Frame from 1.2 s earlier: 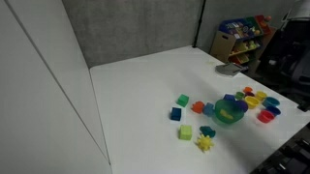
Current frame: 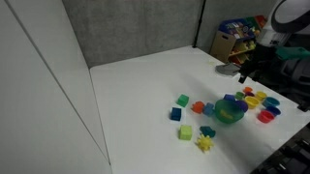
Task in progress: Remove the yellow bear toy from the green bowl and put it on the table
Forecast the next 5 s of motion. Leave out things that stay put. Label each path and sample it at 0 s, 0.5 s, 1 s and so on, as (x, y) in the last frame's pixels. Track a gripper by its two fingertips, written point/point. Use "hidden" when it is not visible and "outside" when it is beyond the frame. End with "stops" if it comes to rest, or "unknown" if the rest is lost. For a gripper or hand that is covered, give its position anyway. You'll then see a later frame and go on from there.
yellow bear toy: (226, 114) (226, 114) (226, 114) (226, 114) (226, 114) (228, 115) (227, 113) (226, 111) (225, 104) (222, 112) (221, 128)
gripper: (255, 81)/(242, 83) (248, 92)/(236, 95) (247, 95)/(235, 98) (241, 103)/(229, 106) (236, 110)/(225, 113) (235, 116)/(224, 119) (231, 117)/(225, 119) (230, 112)/(225, 113) (231, 105)/(226, 106) (227, 106)/(220, 108) (234, 103)/(224, 106)

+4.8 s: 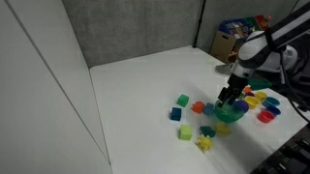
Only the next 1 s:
gripper: (230, 105)/(220, 107) (242, 97)/(231, 100) (253, 84)/(240, 88)

